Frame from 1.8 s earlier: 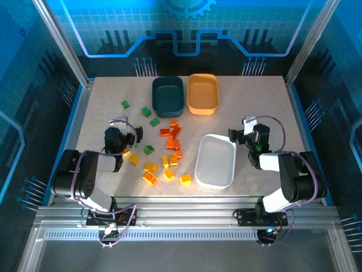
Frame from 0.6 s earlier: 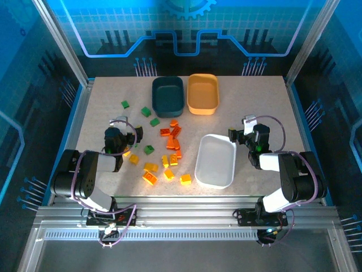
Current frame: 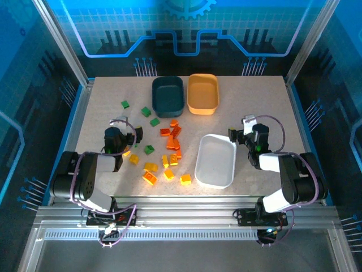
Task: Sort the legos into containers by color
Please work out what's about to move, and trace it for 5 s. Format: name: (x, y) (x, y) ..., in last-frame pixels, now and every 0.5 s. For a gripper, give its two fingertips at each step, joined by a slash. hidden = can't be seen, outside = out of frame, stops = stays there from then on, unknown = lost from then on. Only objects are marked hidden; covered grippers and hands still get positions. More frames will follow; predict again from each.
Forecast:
white plastic container: (215, 162) (215, 162) (215, 162) (216, 162) (227, 135) (231, 119) (231, 109) (232, 100) stops
robot's left gripper: (119, 127)/(138, 127) (106, 107)/(125, 103) (120, 132)/(129, 123) (125, 143)/(136, 133) (128, 146)/(139, 137) (134, 146)/(146, 137) (138, 136)/(150, 128) (139, 133)/(151, 126) (135, 139)/(147, 132) (129, 149)/(145, 140) (131, 158)/(146, 148)
robot's right gripper: (232, 128)/(251, 125) (243, 96)/(265, 100) (239, 140)/(254, 145) (232, 163)/(238, 164) (244, 134)/(245, 134) (258, 106)/(259, 107) (248, 94)/(249, 94) (240, 99)/(247, 100) (247, 89)/(261, 93) (195, 155)/(211, 149) (181, 180)/(196, 172)

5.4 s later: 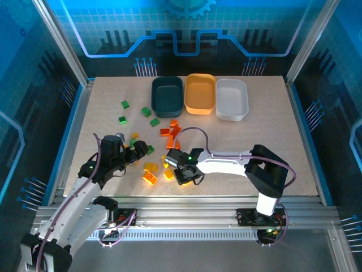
yellow lego brick: (186, 179) (189, 176) (208, 145) (226, 114) (233, 103) (232, 104) (232, 104) (232, 104) (232, 104) hidden (232, 104)
long yellow-orange lego brick: (149, 178) (149, 178) (149, 178) (149, 178) (149, 178) (149, 178) (149, 178) (149, 178) (155, 169) hidden (228, 98)
robot's left gripper: (131, 158)/(146, 148) (132, 158)/(147, 148) (143, 154)/(157, 145) (161, 153)/(174, 147) (161, 150)/(174, 143) (130, 150)/(143, 138) (124, 160)/(135, 145) (124, 162)/(136, 147) (125, 162)/(137, 147) (143, 161)/(157, 151) (152, 154)/(167, 146)
robot's right gripper: (182, 179)/(190, 175) (186, 172)/(194, 169) (214, 128)/(222, 128) (232, 102)/(238, 104) (228, 95)/(239, 97) (181, 137)/(193, 132) (149, 186)/(160, 173) (149, 183)/(157, 174) (156, 176)/(162, 170) (215, 114)/(222, 114) (226, 100)/(233, 100)

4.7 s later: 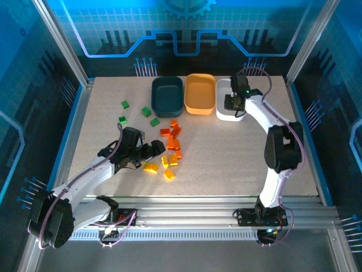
yellow lego brick: (169, 175) (169, 175) (169, 175) (169, 175) (169, 175) (169, 175) hidden hidden hidden (229, 104) (225, 107)
robot's left gripper: (149, 158)/(163, 150) (152, 154)/(168, 146) (148, 152)/(164, 144) (134, 155)/(150, 145) (122, 158)/(137, 146) (123, 164)/(137, 150) (126, 163)/(139, 149) (131, 161)/(144, 148) (156, 163)/(170, 155) (166, 155)/(180, 148) (163, 154)/(179, 148)
robot's right gripper: (228, 105)/(235, 105) (224, 98)/(233, 99) (217, 104)/(229, 104) (200, 131)/(217, 127) (172, 157)/(187, 149) (160, 175)/(173, 167) (168, 176)/(174, 172) (174, 172)/(180, 168) (212, 124)/(219, 123) (229, 101)/(236, 102) (226, 102)/(235, 103)

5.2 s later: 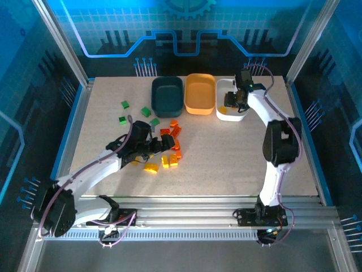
narrow yellow lego brick: (165, 162) hidden hidden hidden hidden hidden hidden (234, 109) (236, 109) stops
robot's left gripper: (157, 150)/(173, 143) (125, 154)/(139, 141) (124, 161)/(137, 148) (123, 161)/(137, 148) (125, 161)/(139, 148) (150, 156)/(163, 148) (162, 148)/(177, 141) (147, 142)/(162, 132) (132, 154)/(147, 142) (131, 157)/(145, 145) (131, 158)/(146, 146)
robot's right gripper: (228, 103)/(237, 104) (174, 144)/(184, 141) (161, 164)/(169, 159) (161, 161)/(167, 158) (161, 155)/(166, 153) (215, 105)/(220, 105) (230, 98)/(237, 99) (206, 106)/(218, 106) (172, 143)/(181, 139) (175, 144)/(183, 141) (187, 144)/(196, 141)

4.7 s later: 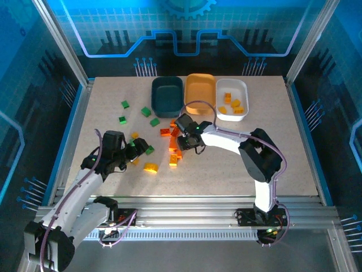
yellow lego brick: (173, 160) (173, 160) (173, 160) (173, 160) (173, 160) (173, 160) (173, 160) (170, 165) stops
orange lego brick: (178, 144) hidden hidden hidden (204, 104) (204, 103) (203, 102) (203, 102) hidden hidden (203, 102)
robot's left gripper: (131, 158)/(145, 146) (132, 159)/(146, 147) (132, 159)/(146, 147) (141, 158)/(155, 148) (154, 156)/(169, 147) (154, 149)/(169, 141) (137, 163)/(152, 152) (134, 164)/(149, 153) (135, 165)/(150, 154) (139, 163)/(155, 153) (142, 157)/(158, 147)
robot's right gripper: (183, 145)/(191, 142) (185, 144)/(195, 141) (183, 145)/(191, 143) (193, 121)/(199, 120) (202, 97)/(209, 97) (199, 107)/(209, 105) (175, 150)/(183, 146) (177, 153)/(183, 150) (185, 144)/(190, 142) (202, 108)/(207, 107) (179, 150)/(190, 145)

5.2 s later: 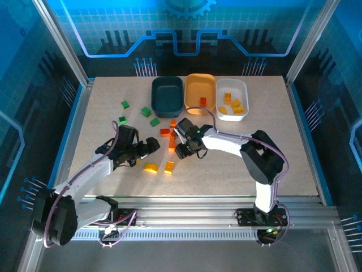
long orange lego brick: (173, 144) (173, 144) (173, 144) (173, 144) (173, 144) (173, 144) (173, 144) (176, 145) hidden hidden (204, 98)
robot's left gripper: (142, 157)/(157, 147) (141, 158)/(156, 148) (150, 156)/(165, 146) (159, 155)/(174, 146) (160, 150)/(174, 142) (138, 146)/(153, 135) (130, 162)/(143, 150) (130, 161)/(145, 148) (137, 135)/(151, 124) (129, 128)/(141, 116) (114, 119)/(125, 110)
robot's right gripper: (181, 153)/(190, 149) (184, 152)/(187, 151) (192, 137)/(195, 136) (203, 108)/(207, 107) (197, 101)/(207, 100) (167, 132)/(184, 128) (165, 146)/(180, 143) (176, 147)/(182, 146) (199, 97)/(205, 97) (198, 96)/(209, 96) (190, 120)/(202, 119)

